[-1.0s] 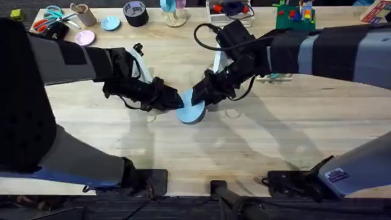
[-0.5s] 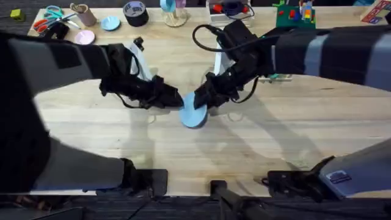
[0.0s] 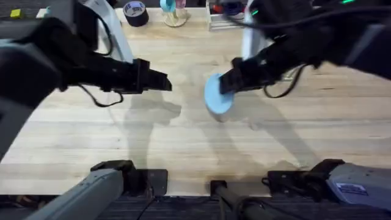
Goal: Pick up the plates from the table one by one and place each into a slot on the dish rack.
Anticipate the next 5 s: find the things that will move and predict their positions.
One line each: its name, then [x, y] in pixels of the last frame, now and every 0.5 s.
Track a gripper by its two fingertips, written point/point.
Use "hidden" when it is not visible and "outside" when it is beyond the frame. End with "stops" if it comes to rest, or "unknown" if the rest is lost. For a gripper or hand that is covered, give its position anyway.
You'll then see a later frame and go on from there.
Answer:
light blue plate: [219, 94] [262, 72] [306, 50] [317, 32] [328, 22] [328, 21] [321, 23] [314, 25] [302, 33] [288, 41] [280, 48]
robot's left gripper: [169, 86]/[169, 86] [143, 77]/[143, 77] [128, 79]/[151, 83] [121, 79]/[155, 84] stops
robot's right gripper: [224, 92]/[224, 92] [277, 63]/[277, 63] [314, 51]/[314, 51] [322, 33]/[322, 33] [338, 18]/[338, 18] [339, 18]/[339, 18] [331, 20]/[331, 20] [320, 25]/[320, 25] [302, 31]/[302, 31] [291, 39]/[291, 39] [286, 45]/[286, 45]

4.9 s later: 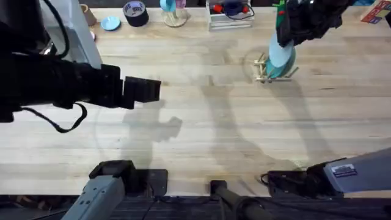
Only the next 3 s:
light blue plate: [281, 47] [277, 53] [274, 57] [272, 58] stops
robot's right gripper: [287, 44]/[287, 44] [283, 48]/[283, 48] [279, 53]/[279, 53] [277, 53]/[281, 53] [278, 51]/[287, 50] [292, 42]/[336, 37] [318, 47]/[371, 43]

